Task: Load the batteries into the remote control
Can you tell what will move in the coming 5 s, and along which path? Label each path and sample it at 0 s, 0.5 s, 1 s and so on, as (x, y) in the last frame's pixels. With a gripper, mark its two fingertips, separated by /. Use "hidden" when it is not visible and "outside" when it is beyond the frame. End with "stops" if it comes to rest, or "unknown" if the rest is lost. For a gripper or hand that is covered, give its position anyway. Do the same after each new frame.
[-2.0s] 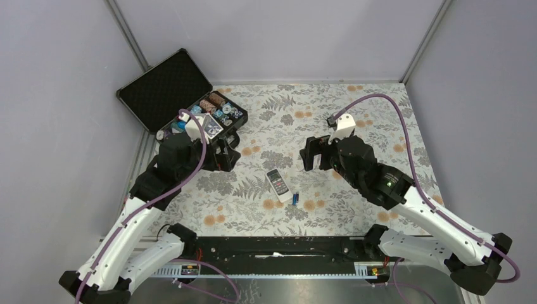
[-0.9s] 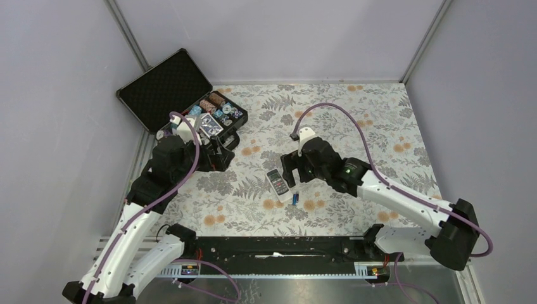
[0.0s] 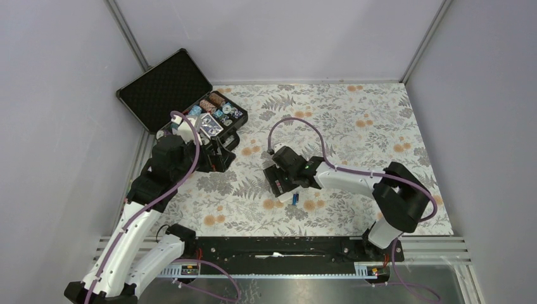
white remote control: (279, 185) (279, 185) (279, 185) (279, 185) (279, 182) (281, 176) (278, 171) (272, 173) (268, 175) stops
robot's left gripper: (212, 152)/(234, 154) (214, 153)/(235, 155) (214, 153)/(236, 155) (214, 153)/(236, 155) (214, 153)/(236, 155) (224, 155)/(243, 157) (244, 161)/(255, 161) (254, 159)/(257, 160) (259, 158)/(256, 159) stops
robot's right gripper: (274, 191)/(290, 182) (274, 193)/(290, 185) (274, 195)/(288, 187) (274, 196)/(286, 189) (274, 192)/(287, 185) (277, 187)/(290, 180) (277, 183)/(288, 178) (275, 181)/(280, 178) (274, 184)/(274, 182) stops

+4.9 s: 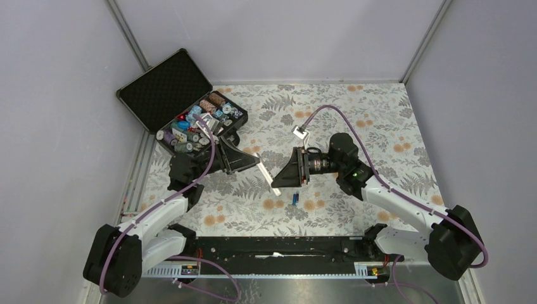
white remote control: (268, 175) (268, 176) (267, 176) (266, 177) (265, 177) (264, 177) (265, 179) (269, 185) (268, 198) (269, 208) (269, 210)
white battery cover: hidden hidden hidden hidden hidden hidden hidden (281, 201) (281, 210) (282, 219) (282, 221)
robot's left gripper: (262, 160)/(260, 159) (263, 160)/(261, 159) (259, 162)/(260, 161) (255, 164)/(259, 160) (254, 166)/(258, 162) (253, 168)/(258, 163) (254, 167)/(259, 163) (253, 171)/(261, 169) (253, 178)/(258, 185) (257, 193)/(258, 203) (259, 201)/(258, 205)
robot's right gripper: (271, 184)/(272, 181) (271, 185)/(273, 181) (275, 183)/(282, 176) (270, 187)/(280, 176) (266, 189)/(276, 180) (264, 188)/(269, 184) (268, 186)/(271, 184) (276, 188)/(278, 186) (275, 208)/(276, 206) (275, 216)/(276, 214) (276, 218)/(276, 216)

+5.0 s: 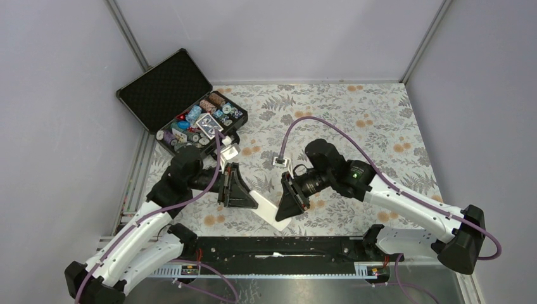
white remote control: (269, 210) (271, 208) (272, 197) (270, 190) (267, 183) (266, 181) (265, 181) (262, 176) stops
white battery cover: (282, 221) (284, 218) (287, 204) (286, 196) (284, 187) (283, 186) (287, 187) (292, 184) (296, 177) (300, 172) (306, 170)
robot's left gripper: (259, 202)/(258, 204) (260, 200)/(260, 201) (262, 190)/(262, 191) (258, 179)/(259, 180) (257, 176)/(256, 177) (254, 177)/(254, 177) (250, 173)/(250, 173) stops
robot's right gripper: (276, 218)/(276, 216) (276, 218)/(278, 211) (284, 205)/(292, 195) (285, 190)/(293, 185) (280, 183)/(283, 180) (281, 184)/(282, 183) (288, 184)/(289, 183) (292, 183)/(292, 183) (291, 173)/(291, 173) (299, 163)/(299, 163) (304, 163)/(304, 163)

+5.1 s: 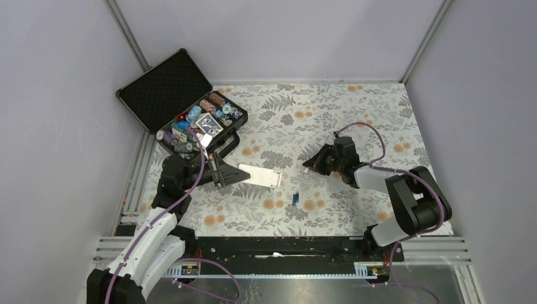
white remote control: (259, 175) (259, 175) (259, 176) (260, 177) (263, 181) (263, 188) (264, 194) stops
robot's left gripper: (249, 174)/(249, 174) (249, 174)/(249, 174) (249, 174)/(249, 174) (249, 174)/(250, 174) (256, 179)/(257, 179) (257, 187)/(258, 186) (257, 194)/(261, 190) (247, 200)/(260, 190) (237, 199)/(253, 191) (244, 183)/(251, 181) (249, 184)/(249, 184)
robot's right gripper: (305, 164)/(305, 164) (305, 162)/(307, 165) (306, 161)/(312, 166) (312, 163)/(319, 167) (307, 172)/(315, 174) (304, 182)/(312, 182) (297, 191)/(305, 190) (291, 200)/(299, 198) (286, 208)/(292, 206) (280, 207)/(280, 207) (275, 207)/(275, 207)

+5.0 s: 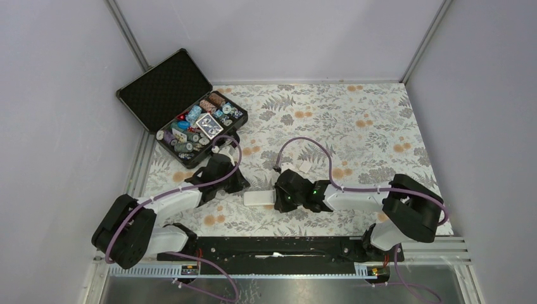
white remote control: (262, 197) (261, 197) (263, 198) (267, 199) (272, 200) stops
robot's left gripper: (249, 184)/(249, 184) (250, 186)/(250, 186) (254, 194)/(254, 194) (259, 201)/(259, 201) (264, 208)/(264, 208) (267, 210)/(267, 210) (261, 206)/(261, 206) (257, 203)/(257, 203) (255, 197)/(259, 197) stops
robot's right gripper: (275, 207)/(275, 207) (275, 204)/(275, 204) (276, 200)/(276, 200) (276, 199)/(276, 199) (282, 204)/(282, 204) (287, 211)/(287, 211) (284, 213)/(284, 213) (283, 208)/(283, 208) (295, 196)/(297, 196) (298, 193)/(301, 192) (295, 192)/(300, 190)

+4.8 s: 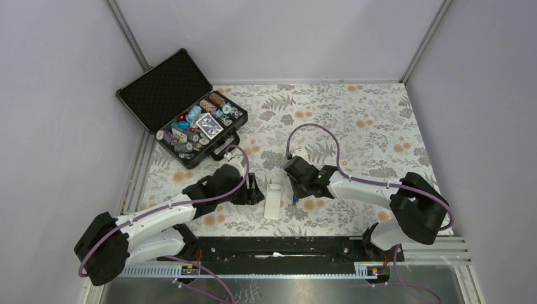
robot's right gripper: (296, 192)/(301, 190) (291, 190)/(295, 188) (290, 191)/(295, 190) (291, 192)/(296, 191) (294, 195)/(299, 193) (299, 198)/(304, 197) (298, 198)/(305, 197) (297, 205)/(307, 200) (294, 205)/(303, 197) stops

